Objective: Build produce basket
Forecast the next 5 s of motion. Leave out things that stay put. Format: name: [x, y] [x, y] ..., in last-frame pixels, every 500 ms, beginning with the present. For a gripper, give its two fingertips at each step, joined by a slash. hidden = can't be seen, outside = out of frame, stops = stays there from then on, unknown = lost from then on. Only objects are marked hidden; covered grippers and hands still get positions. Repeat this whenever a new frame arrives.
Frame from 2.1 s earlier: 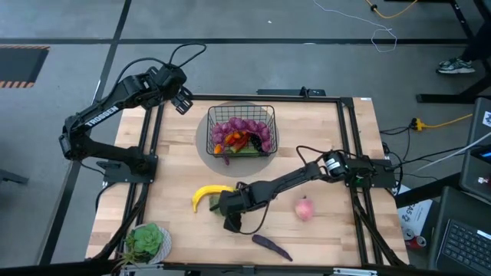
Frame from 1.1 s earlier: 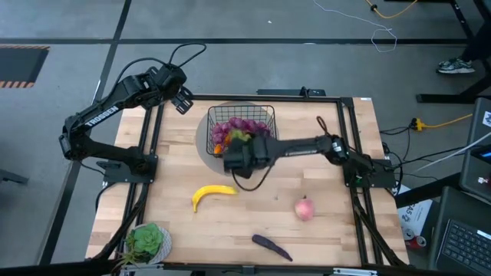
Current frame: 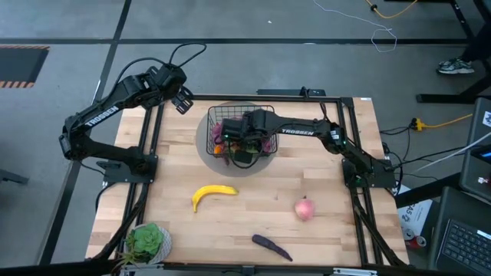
yellow banana: [212, 192] [212, 192] [212, 192] [212, 192] [212, 192] [212, 192] [212, 192] [212, 192] [212, 190] [213, 183] [214, 179]
robot's left gripper: [174, 82]/[182, 90] [174, 82]/[182, 90] [174, 82]/[182, 90] [174, 82]/[182, 90] [174, 82]/[182, 90] [174, 82]/[182, 90] [174, 82]/[182, 91] [174, 83]/[182, 91] [174, 82]/[182, 91] [182, 94]/[189, 103] [183, 94]/[189, 102]
robot's right gripper: [243, 141]/[244, 138] [246, 144]/[248, 135] [247, 140]/[251, 128] [253, 141]/[260, 130] [246, 148]/[252, 137] [234, 182]/[236, 168] [218, 200]/[219, 186] [219, 208]/[219, 195] [219, 200]/[219, 187] [223, 197]/[225, 184] [222, 193]/[225, 181]

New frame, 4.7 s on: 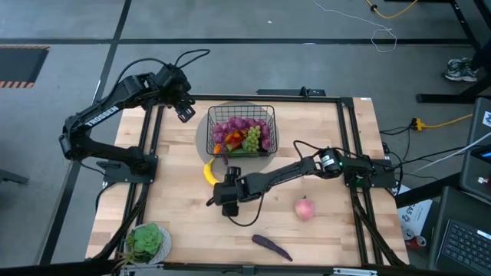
yellow banana: [214, 179] [214, 179] [212, 181] [211, 183] [204, 178] [222, 143] [237, 117] [238, 118] [249, 104] [249, 117] [236, 122]
robot's right gripper: [223, 196]/[224, 183] [223, 196]/[225, 185] [222, 198]/[224, 188] [223, 198]/[225, 193] [218, 194]/[219, 188] [236, 162]/[239, 157] [255, 129]/[258, 124] [256, 134]/[258, 129] [266, 126]/[269, 120] [265, 134]/[267, 128] [244, 140]/[246, 134]

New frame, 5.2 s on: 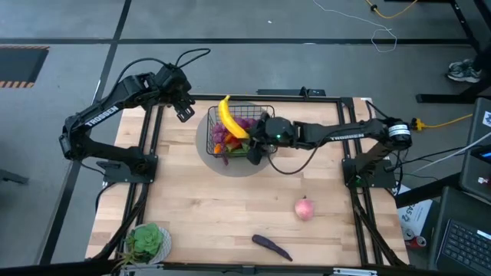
yellow banana: [231, 123] [226, 126] [226, 127] [226, 133] stops
robot's right gripper: [239, 139]/[241, 134] [236, 143]/[238, 137] [238, 144]/[240, 137] [237, 144]/[240, 136] [236, 142]/[239, 131] [256, 146]/[260, 136] [283, 155]/[286, 144] [289, 174]/[294, 164] [295, 216]/[304, 211] [305, 226]/[316, 223] [307, 218]/[317, 215]

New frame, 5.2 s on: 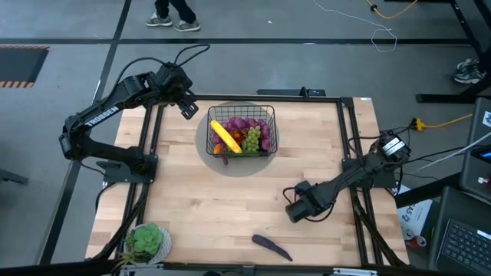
robot's right gripper: [303, 211]/[313, 207] [301, 194]/[311, 191] [299, 183]/[308, 179] [294, 174]/[301, 168] [292, 183]/[300, 177] [276, 189]/[282, 181] [273, 168]/[280, 159] [292, 164]/[299, 156] [290, 153]/[297, 145] [287, 164]/[293, 156] [288, 184]/[293, 176]

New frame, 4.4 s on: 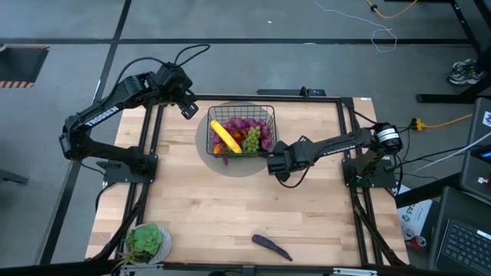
pink pomegranate: hidden hidden [288, 152] [288, 151] [289, 150] [286, 169] [268, 181] [251, 198] [240, 208] [237, 206] [233, 204]
robot's left gripper: [185, 90]/[193, 98] [185, 90]/[193, 98] [185, 90]/[193, 98] [185, 90]/[193, 98] [186, 90]/[193, 98] [186, 90]/[193, 98] [186, 90]/[193, 98] [186, 90]/[193, 98] [186, 90]/[194, 98] [206, 113]/[210, 122] [219, 157]/[221, 167]
robot's right gripper: [287, 160]/[294, 153] [288, 179]/[294, 170] [292, 185]/[298, 177] [315, 141]/[326, 139] [296, 134]/[305, 131] [289, 152]/[297, 148] [283, 172]/[291, 167] [266, 185]/[272, 180] [259, 201]/[263, 194] [263, 199]/[265, 190] [274, 196]/[276, 187]

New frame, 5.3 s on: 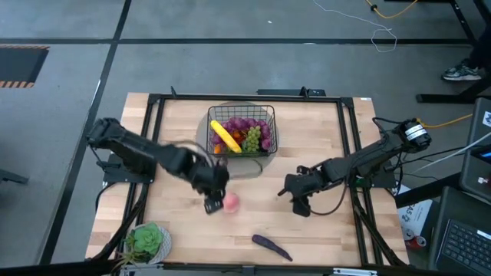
pink pomegranate: [229, 202] hidden hidden hidden [229, 179] hidden hidden hidden hidden [221, 176] [222, 177]
robot's left gripper: [217, 190]/[221, 199] [226, 215]/[232, 224] [234, 195]/[241, 203] [239, 188]/[246, 196] [233, 205]/[240, 211] [234, 194]/[242, 199] [220, 198]/[228, 204] [214, 181]/[223, 187] [204, 173]/[213, 178] [195, 170]/[204, 174] [199, 171]/[208, 175]
robot's right gripper: [290, 202]/[291, 193] [295, 199]/[296, 189] [292, 197]/[293, 186] [292, 196]/[293, 186] [292, 196]/[293, 186] [290, 197]/[290, 186] [279, 196]/[279, 186] [264, 197]/[265, 187] [244, 199]/[246, 189] [234, 190]/[237, 180] [233, 186]/[236, 177]

